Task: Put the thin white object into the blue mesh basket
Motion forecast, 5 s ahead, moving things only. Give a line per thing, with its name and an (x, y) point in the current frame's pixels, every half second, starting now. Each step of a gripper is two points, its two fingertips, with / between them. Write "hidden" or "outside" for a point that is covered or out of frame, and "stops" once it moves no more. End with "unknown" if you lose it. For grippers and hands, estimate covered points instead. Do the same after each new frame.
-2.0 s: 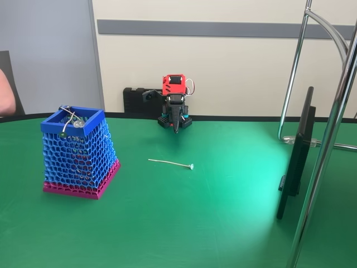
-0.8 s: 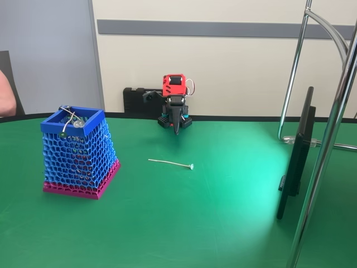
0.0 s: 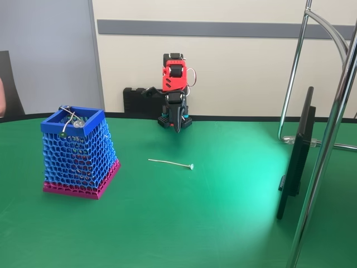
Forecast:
thin white stick with round head: (172, 164) (172, 164) (172, 164) (172, 164) (172, 164) (172, 164) (173, 164) (173, 164) (173, 164) (173, 159) (146, 129)
black robot gripper: (177, 132)/(178, 133) (179, 136)/(180, 137) (182, 147)/(184, 148) (182, 156)/(186, 155) (184, 164)/(189, 162) (186, 166)/(190, 163) (188, 168)/(192, 165) (190, 169)/(193, 166) (191, 168)/(193, 166) (194, 160)/(196, 159) (169, 128)/(172, 127)

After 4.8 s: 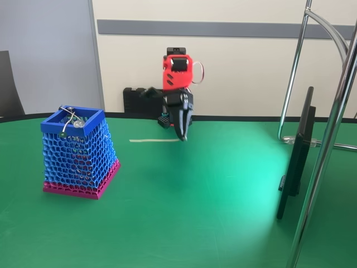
thin white stick with round head: (158, 140) (127, 113) (117, 98) (102, 98) (88, 98) (76, 99) hidden hidden hidden hidden hidden
black robot gripper: (182, 141)/(185, 140) (148, 108)/(152, 107) (132, 88)/(136, 88) (111, 84)/(114, 86) (90, 80)/(93, 84) (73, 79)/(75, 84) (72, 81)/(75, 85) (97, 84)/(100, 88) (141, 96)/(143, 100) (166, 113)/(167, 115) (171, 124)/(172, 125)

